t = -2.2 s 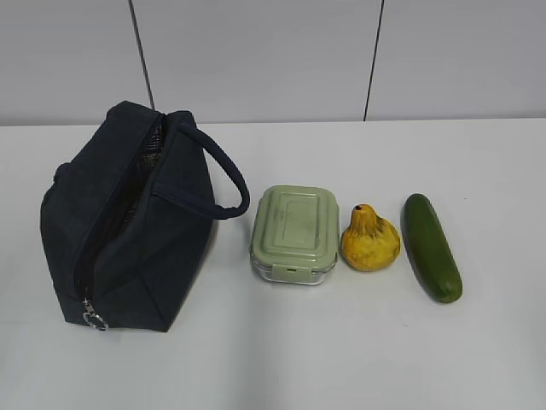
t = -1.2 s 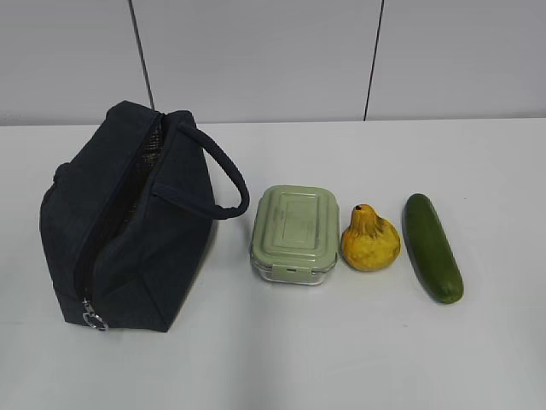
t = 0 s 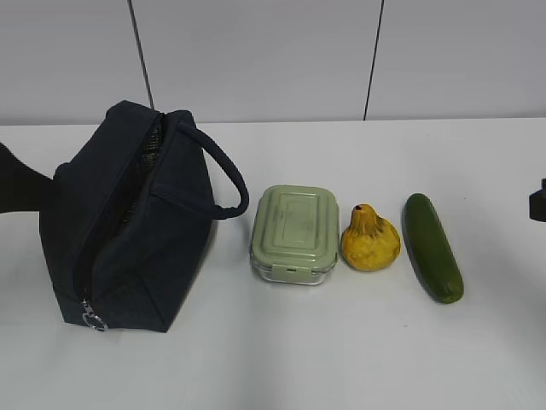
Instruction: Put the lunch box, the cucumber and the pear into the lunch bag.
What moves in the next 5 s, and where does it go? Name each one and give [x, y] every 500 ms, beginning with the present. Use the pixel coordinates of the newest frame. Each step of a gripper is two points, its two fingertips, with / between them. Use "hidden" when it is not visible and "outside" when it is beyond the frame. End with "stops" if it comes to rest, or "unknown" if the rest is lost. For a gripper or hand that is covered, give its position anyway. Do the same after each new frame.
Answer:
green cucumber: [432, 248] [432, 248] [432, 248] [432, 248] [432, 248] [436, 243] [386, 224] [270, 194] [155, 163] [125, 161] [137, 172]
robot's left gripper: [24, 191]/[51, 197] [51, 192]/[75, 193] [65, 212]/[66, 212] [65, 210]/[65, 210] [65, 210]/[65, 210] [65, 210]/[65, 210] [65, 209]/[65, 209] [65, 205]/[65, 205] [69, 203]/[69, 203] stops
robot's right gripper: [537, 210]/outside [488, 193]/[517, 193] [464, 224]/[491, 223] [424, 201]/[461, 201] [399, 203]/[437, 204] [412, 230]/[445, 229] [405, 145]/[437, 146] [207, 64]/[239, 84] [99, 77]/[134, 101] [117, 133]/[153, 146] [94, 123]/[147, 138]

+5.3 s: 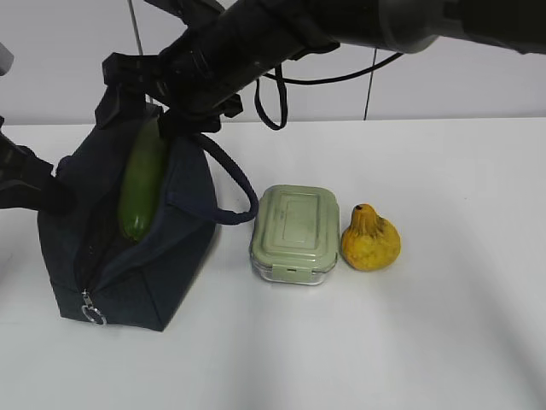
yellow pear: [370, 240] [370, 240] [370, 240] [370, 240] [372, 238] [326, 170] [177, 91] hidden hidden hidden hidden
robot's right gripper: [102, 119]/[155, 129] [201, 119]/[246, 108] [352, 165]/[395, 155] [345, 204]/[385, 192] [360, 219]/[375, 214] [344, 134]/[359, 131] [141, 66]/[159, 62] [128, 155]/[151, 146] [152, 118]/[196, 107] [325, 180]/[361, 191] [326, 203]/[351, 225]

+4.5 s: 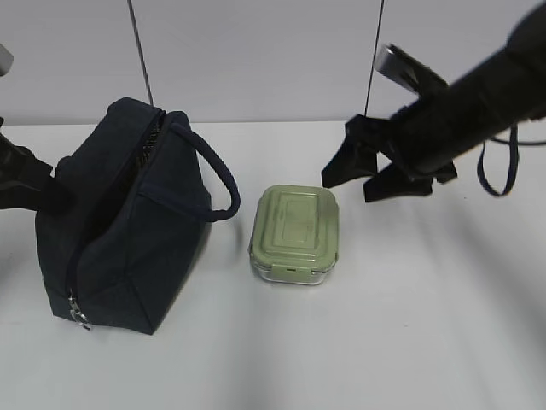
green-lidded lunch box: [294, 234] [294, 234] [294, 234] [292, 234] [289, 235] [246, 192] [175, 121] [107, 56] [151, 158] [168, 195] [149, 203]
robot's right gripper: [323, 177]/[359, 186] [327, 202]/[352, 224] [316, 215]/[338, 238] [311, 216]/[334, 238] [309, 228]/[323, 244] [323, 210]/[335, 223] [305, 106]/[318, 122] [138, 40]/[167, 57] [171, 148]/[196, 155] [182, 179]/[208, 184] [149, 188]/[175, 193]

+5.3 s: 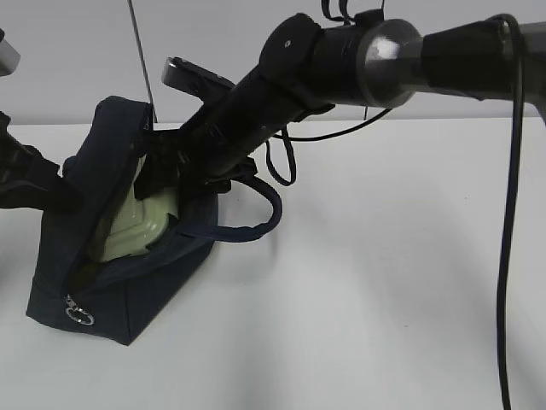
dark blue lunch bag: [125, 223] [117, 224] [116, 224] [129, 216] [184, 209] [241, 216] [254, 225] [259, 227] stops
green-lidded lunch box: [138, 208] [126, 219] [127, 218] [140, 206] [194, 197] [241, 202] hidden hidden hidden hidden hidden
robot's left gripper: [75, 203]/[76, 203] [76, 203]/[76, 203] [76, 203]/[76, 203] [76, 201]/[76, 201] [124, 181]/[124, 181] [180, 188]/[181, 188] [165, 168]/[186, 169] [113, 148]/[137, 154] [111, 188]/[132, 201] [113, 187]/[134, 198] [115, 185]/[134, 195]
robot's right gripper: [136, 191]/[171, 195] [151, 146]/[192, 143] [131, 169]/[173, 171] [172, 174]/[174, 174] [238, 155]/[239, 155] [272, 178]/[274, 178] [235, 156]/[277, 156] [241, 156]/[289, 140] [209, 341]/[251, 295] [195, 369]/[233, 337] [162, 363]/[201, 335]

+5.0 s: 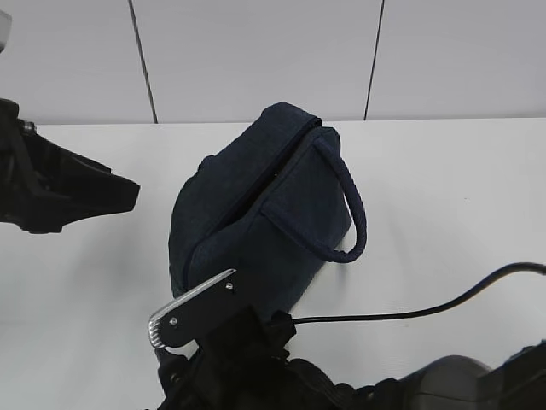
robot's left gripper: [115, 185]/[134, 195] [115, 186]/[133, 196] [116, 187]/[134, 197] [117, 188]/[134, 198] [117, 189]/[134, 198] [116, 186]/[133, 196] [116, 186]/[133, 195] [125, 190]/[139, 201] [130, 203]/[135, 213] [186, 249]/[189, 263] [195, 258]/[195, 259]
robot's right gripper: [162, 363]/[201, 335] [168, 352]/[190, 336] [175, 341]/[196, 328] [174, 342]/[195, 329] [183, 331]/[195, 324] [188, 341]/[188, 341] [188, 291]/[188, 291] [188, 236]/[188, 236] [189, 212]/[189, 212] [183, 222]/[183, 222] [189, 205]/[189, 205]

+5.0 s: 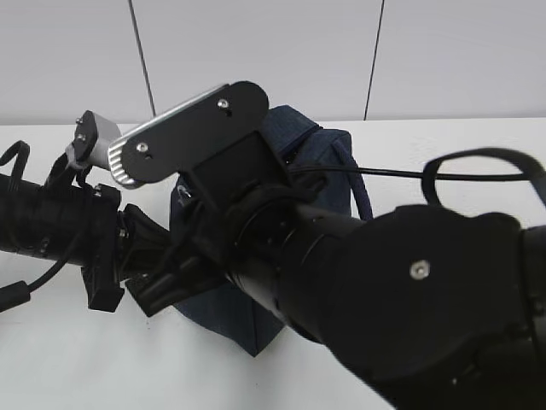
robot's left gripper: [195, 258]/[195, 259] [191, 263]/[191, 264] [189, 267]/[189, 267] [187, 265]/[188, 266] [182, 262]/[188, 270] [112, 247]/[128, 262] outside outside stops
robot's right gripper: [188, 209]/[188, 209] [228, 140]/[228, 140] [310, 91]/[310, 91] [347, 132]/[347, 132] [320, 127]/[335, 135] [335, 66]/[362, 70] [485, 170]/[519, 166] outside outside stops

